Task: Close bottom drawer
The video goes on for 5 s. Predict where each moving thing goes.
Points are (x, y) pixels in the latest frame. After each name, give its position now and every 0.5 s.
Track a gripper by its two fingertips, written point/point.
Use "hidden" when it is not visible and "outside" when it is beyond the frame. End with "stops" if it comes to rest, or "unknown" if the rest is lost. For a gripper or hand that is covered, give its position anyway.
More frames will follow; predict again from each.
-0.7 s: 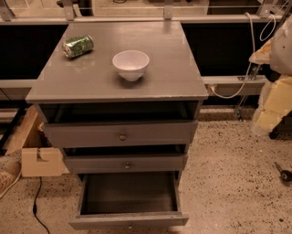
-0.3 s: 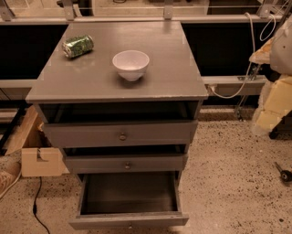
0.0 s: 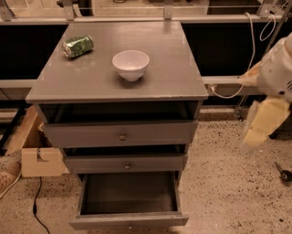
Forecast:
robot gripper: (244, 150)/(238, 81) (199, 196)/(198, 133) (182, 212)/(184, 152) (178, 215)/(180, 158) (169, 223)/(171, 172) (161, 231)/(161, 186) (155, 232)/(155, 195) (154, 232)/(153, 200) (159, 232)/(154, 201) (162, 232)/(157, 211) (162, 231)/(161, 223)

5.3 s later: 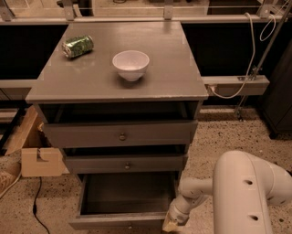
grey bottom drawer: (130, 201) (130, 201) (130, 199) (130, 195) (130, 192) (130, 190) (130, 189) (130, 189) (130, 189) (130, 188) (130, 185)
robot gripper: (165, 230)/(163, 226) (165, 229)/(163, 226) (165, 227)/(163, 224) (162, 219)/(161, 216) (160, 211)/(158, 209) (156, 205)/(155, 203) (155, 202)/(154, 200) (157, 207)/(157, 205) (161, 211)/(160, 208) (163, 208)/(162, 205) (164, 203)/(163, 200)

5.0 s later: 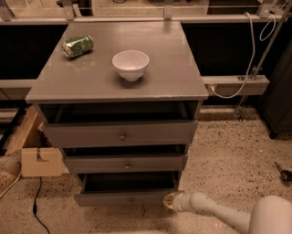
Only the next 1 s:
grey bottom drawer: (130, 185) (130, 181) (130, 177)
robot gripper: (164, 203)/(163, 200) (163, 196)/(162, 193) (162, 189)/(161, 186)

